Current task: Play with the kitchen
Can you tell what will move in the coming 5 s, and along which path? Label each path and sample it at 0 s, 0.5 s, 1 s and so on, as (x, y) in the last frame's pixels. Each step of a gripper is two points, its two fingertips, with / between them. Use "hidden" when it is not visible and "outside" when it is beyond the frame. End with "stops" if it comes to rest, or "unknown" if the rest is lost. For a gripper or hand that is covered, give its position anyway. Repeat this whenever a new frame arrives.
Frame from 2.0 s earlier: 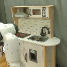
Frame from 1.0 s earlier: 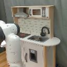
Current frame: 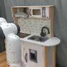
gripper: (6, 28)/(8, 32) (8, 25)/(10, 30) (11, 24)/(12, 29) (14, 23)/(13, 29) (15, 23)/(14, 29) (17, 23)/(16, 30) (20, 24)/(18, 30) (23, 25)/(20, 30) (26, 25)/(22, 30) (29, 27)/(24, 31) (32, 30)/(27, 34)

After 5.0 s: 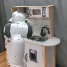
gripper: (32, 30)/(27, 34) (34, 33)/(29, 36) (36, 33)/(30, 36) (36, 33)/(30, 36) (36, 34)/(30, 37) (36, 35)/(31, 37) (36, 35)/(31, 38) (36, 36)/(31, 39) (37, 38)/(31, 40) (37, 39)/(31, 41) (34, 40)/(34, 40)

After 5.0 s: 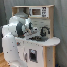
small silver pot: (37, 39) (37, 37) (36, 36) (31, 33) (26, 31) (24, 30) (22, 30) (21, 30) (20, 30) (19, 29) (18, 29)
gripper: (34, 40)/(34, 40) (33, 38)/(33, 38) (32, 37)/(32, 37) (27, 34)/(27, 34) (22, 32)/(22, 32) (19, 32)/(19, 32) (18, 32)/(18, 32) (17, 32)/(17, 32) (16, 31)/(16, 31) (15, 31)/(15, 31) (14, 30)/(14, 30)

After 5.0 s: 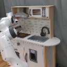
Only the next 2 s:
small silver pot: (18, 29) (17, 30) (17, 32) stops
gripper: (14, 30)/(14, 30) (13, 32)/(13, 32) (13, 33)/(13, 33) (15, 32)/(12, 33) (15, 30)/(10, 32)

